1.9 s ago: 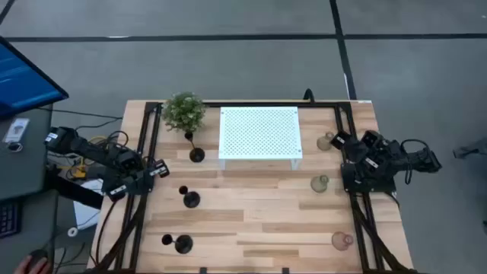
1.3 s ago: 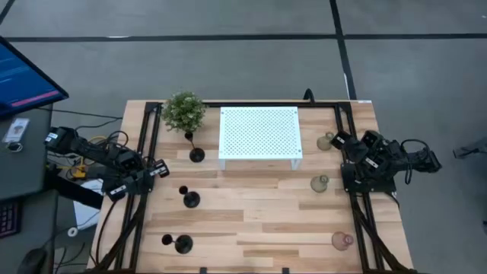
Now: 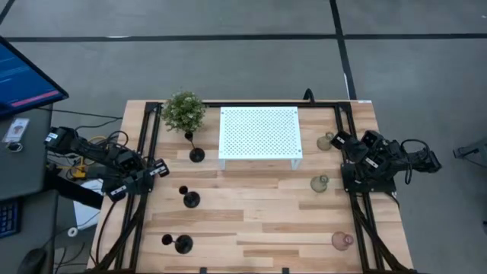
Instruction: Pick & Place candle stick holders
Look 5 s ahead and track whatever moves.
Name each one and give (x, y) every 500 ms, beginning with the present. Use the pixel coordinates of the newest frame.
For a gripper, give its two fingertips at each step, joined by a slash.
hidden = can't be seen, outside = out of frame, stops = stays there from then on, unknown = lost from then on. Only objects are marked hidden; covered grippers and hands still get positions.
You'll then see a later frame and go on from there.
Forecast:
robot's left gripper: (142, 193)/(142, 193) (142, 192)/(142, 192) (147, 181)/(147, 182) (156, 165)/(156, 165) (158, 146)/(158, 146) (159, 125)/(159, 125) (200, 130)/(200, 131) (200, 147)/(196, 151) (189, 120)/(193, 126) (186, 119)/(195, 130) (185, 125)/(194, 134)
robot's right gripper: (345, 144)/(345, 144) (345, 144)/(345, 144) (347, 143)/(347, 143) (345, 141)/(345, 141) (344, 140)/(344, 140) (344, 139)/(344, 139) (344, 139)/(344, 139) (344, 139)/(344, 139) (335, 139)/(335, 139) (333, 142)/(329, 139) (333, 144)/(326, 139)

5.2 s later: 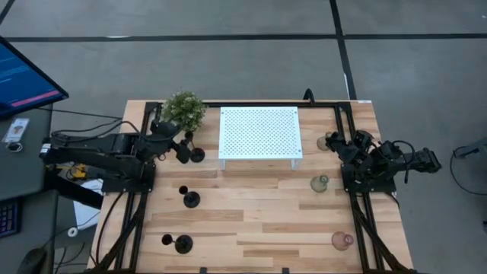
black candlestick holder: (194, 148) (194, 148) (194, 148) (194, 148) (196, 146) (198, 139) (204, 118) (221, 102) (231, 98) (233, 100) (234, 101)
robot's left gripper: (184, 127)/(193, 136) (185, 136)/(194, 144) (189, 139)/(197, 146) (188, 135)/(194, 140) (191, 136)/(192, 137) (197, 129)/(197, 129) (192, 105)/(193, 106) (229, 92)/(229, 93) (235, 89)/(235, 89) (235, 92)/(236, 92) (236, 92)/(237, 93)

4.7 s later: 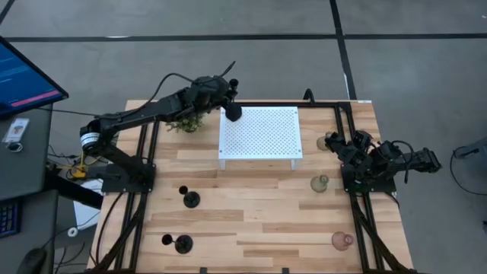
short black candlestick holder: (189, 196) (189, 196) (189, 196) (189, 196) (189, 196) (189, 196) (189, 196) (189, 196) (189, 196) (192, 200) (205, 150)
robot's left gripper: (236, 92)/(236, 93) (236, 91)/(238, 93) (228, 92)/(235, 100) (189, 136)/(193, 147) (174, 172)/(177, 183) (176, 190)/(178, 201) (183, 194)/(185, 204) (188, 189)/(192, 198) (191, 190)/(192, 193) (194, 194)/(195, 195) (198, 141)/(198, 141)

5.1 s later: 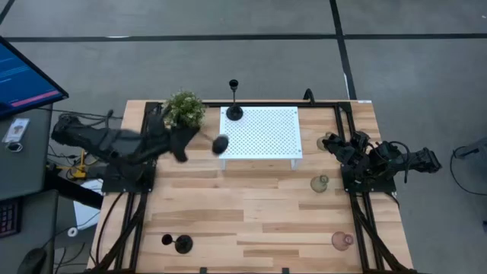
short black candlestick holder: (208, 138) (253, 114) (261, 107) stops
robot's left gripper: (199, 127)/(200, 127) (239, 102)/(239, 103) (259, 99)/(260, 99) (264, 100)/(265, 100) (262, 101)/(263, 102) (263, 104)/(264, 104) (262, 104)/(263, 104) (262, 103)/(263, 105) (259, 104)/(263, 108) (204, 134)/(207, 143) (177, 145)/(178, 150)
robot's right gripper: (329, 145)/(323, 141) (329, 145)/(323, 141) (329, 145)/(323, 141) (328, 145)/(323, 141) (328, 145)/(323, 141) (328, 145)/(323, 142) (328, 145)/(323, 142) (328, 145)/(323, 142) (328, 146)/(323, 142) (324, 148)/(320, 144) (309, 160)/(306, 154)

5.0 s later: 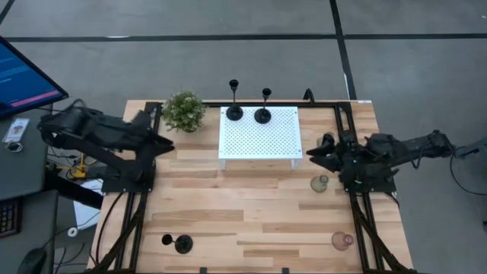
tall black candlestick holder: (178, 243) (178, 243) (178, 243) (178, 243) (178, 239) (178, 234) (195, 214) (218, 190) (234, 176) (238, 172) (243, 165)
robot's left gripper: (177, 145)/(178, 150) (166, 195)/(167, 200) (155, 225)/(156, 231) (168, 240)/(169, 247) (174, 243)/(175, 249) (184, 234)/(185, 239) (192, 218)/(192, 218) (217, 168)/(217, 169) (234, 162)/(234, 163) (237, 159)/(237, 159) (238, 158)/(238, 158)
robot's right gripper: (309, 160)/(306, 154) (292, 182)/(290, 174) (294, 184)/(291, 176) (294, 183)/(291, 175) (294, 183)/(291, 175) (294, 183)/(291, 175) (292, 179)/(290, 172) (280, 172)/(280, 164) (254, 172)/(254, 161) (238, 179)/(237, 168) (237, 176)/(236, 168)

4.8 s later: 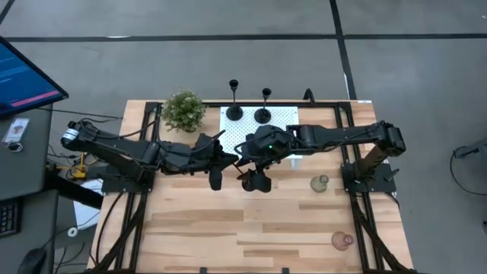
tall black candlestick holder: (239, 170) (248, 156) (257, 141) (278, 121) (301, 99) (295, 100) (289, 101) stops
robot's left gripper: (238, 158)/(238, 159) (238, 157)/(238, 158) (235, 154)/(238, 164) (219, 138)/(221, 147) (214, 131)/(215, 133) (214, 132)/(214, 132) (214, 132)/(214, 132) (214, 131)/(214, 132) (214, 131)/(214, 132) (213, 128)/(214, 130) (212, 125)/(214, 132)
robot's right gripper: (237, 179)/(236, 167) (235, 171)/(235, 171) (248, 151)/(248, 150) (298, 99)/(298, 99) (296, 100)/(296, 100) (286, 101)/(286, 101) (282, 102)/(282, 102) (283, 102)/(284, 101) (282, 105)/(287, 98) (300, 107)/(308, 97) (323, 128)/(335, 122)

